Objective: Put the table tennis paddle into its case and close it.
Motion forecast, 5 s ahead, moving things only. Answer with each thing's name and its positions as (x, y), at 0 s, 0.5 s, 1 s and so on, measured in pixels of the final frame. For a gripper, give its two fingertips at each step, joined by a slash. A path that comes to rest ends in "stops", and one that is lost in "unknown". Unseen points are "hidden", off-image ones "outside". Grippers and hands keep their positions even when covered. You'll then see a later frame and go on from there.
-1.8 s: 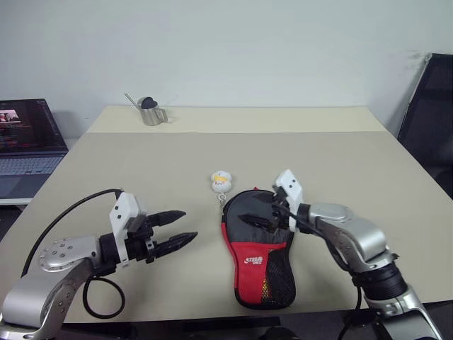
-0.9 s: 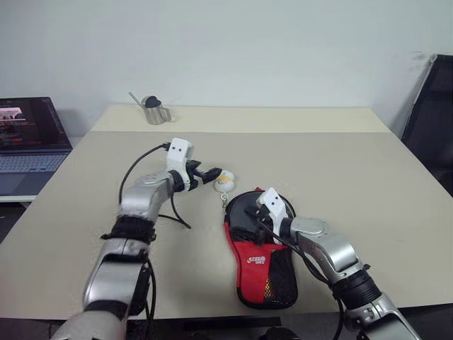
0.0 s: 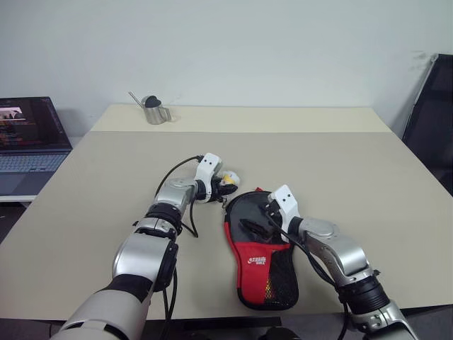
white plush zipper keychain: (229, 181) (229, 182) (239, 180) (242, 176) hidden hidden hidden hidden (287, 187) stops
left gripper: (227, 180)/(238, 187) (226, 181)/(236, 187) (236, 179)/(244, 185) (240, 176)/(247, 181) (263, 174)/(268, 179) (287, 179)/(291, 185) (289, 182)/(294, 205) (258, 179)/(266, 204) (228, 176)/(238, 203) (248, 199)/(262, 225) (257, 207)/(270, 236)
right gripper: (256, 204)/(239, 221) (259, 210)/(243, 229) (254, 210)/(238, 227) (256, 220)/(239, 236) (258, 226)/(241, 242) (258, 226)/(241, 242) (258, 227)/(240, 243) (263, 229)/(246, 246) (269, 231)/(253, 249) (295, 188)/(280, 208) (293, 170)/(277, 185)

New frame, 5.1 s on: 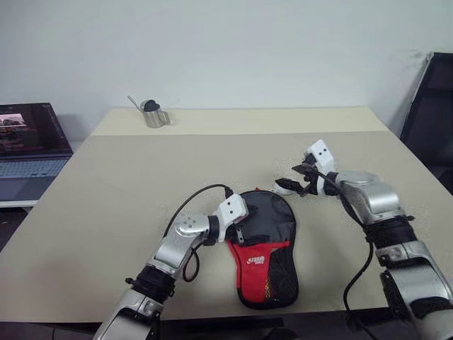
red and black paddle case: (261, 246) (261, 246) (261, 246) (265, 246) (266, 247) (270, 255) (272, 262) (270, 261) stops
white plush zipper keychain: (287, 187) (287, 187) (288, 188) (293, 189) (329, 210) (340, 265) (345, 304) (332, 270) (321, 266) stops
left gripper: (258, 208)/(270, 237) (260, 208)/(272, 236) (261, 207)/(273, 235) (263, 207)/(275, 234) (263, 208)/(275, 236) (270, 213)/(282, 241) (274, 216)/(286, 244) (272, 215)/(283, 242) (270, 213)/(281, 239) (240, 197)/(253, 223) (233, 197)/(245, 222)
right gripper: (291, 168)/(275, 181) (292, 172)/(279, 184) (294, 177)/(283, 187) (299, 182)/(290, 190) (338, 204)/(329, 212) (347, 257)/(341, 271) (351, 294)/(346, 312) (334, 254)/(330, 283) (320, 220)/(314, 237) (299, 213)/(287, 227) (290, 210)/(282, 217)

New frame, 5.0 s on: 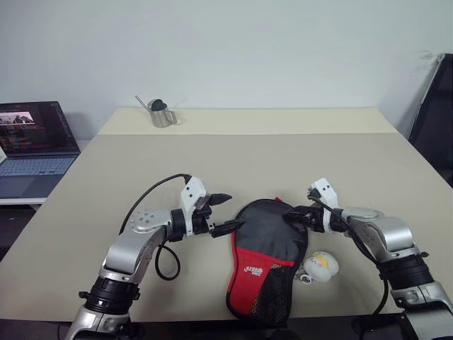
red and black paddle case: (268, 260) (258, 252) (253, 240) (253, 242) (257, 241) (257, 241) (257, 241) (257, 241) (261, 242) (266, 244) (269, 244)
white plush zipper keychain: (321, 266) (316, 263) (314, 263) (314, 263) (319, 264) (319, 264) (324, 261) (330, 258) (333, 272) (332, 302) (324, 332)
left gripper: (233, 197)/(245, 222) (234, 198)/(248, 224) (236, 200)/(251, 225) (241, 201)/(254, 227) (261, 206)/(271, 232) (274, 208)/(280, 234) (274, 211)/(279, 238) (273, 215)/(278, 242) (278, 217)/(281, 244) (283, 217)/(286, 245) (288, 219)/(290, 246)
right gripper: (290, 210)/(282, 217) (275, 197)/(270, 202) (263, 186)/(259, 190) (263, 171)/(250, 180) (296, 220)/(287, 244) (310, 244)/(304, 276) (319, 245)/(314, 270) (327, 247)/(323, 263) (331, 262)/(325, 277) (330, 292)/(324, 307) (322, 330)/(316, 334)

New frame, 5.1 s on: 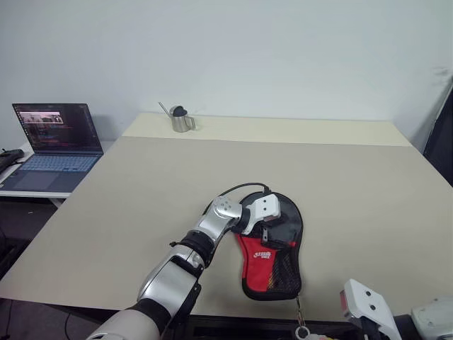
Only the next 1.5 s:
white plush zipper keychain: (322, 339) (316, 332) (281, 334) (286, 332)
left gripper: (289, 220)/(291, 246) (290, 219)/(293, 246) (279, 212)/(287, 239) (232, 194)/(248, 220)
right gripper: (321, 338)/(315, 339) (315, 301)/(312, 326) (316, 226)/(308, 257) (304, 180)/(290, 198)

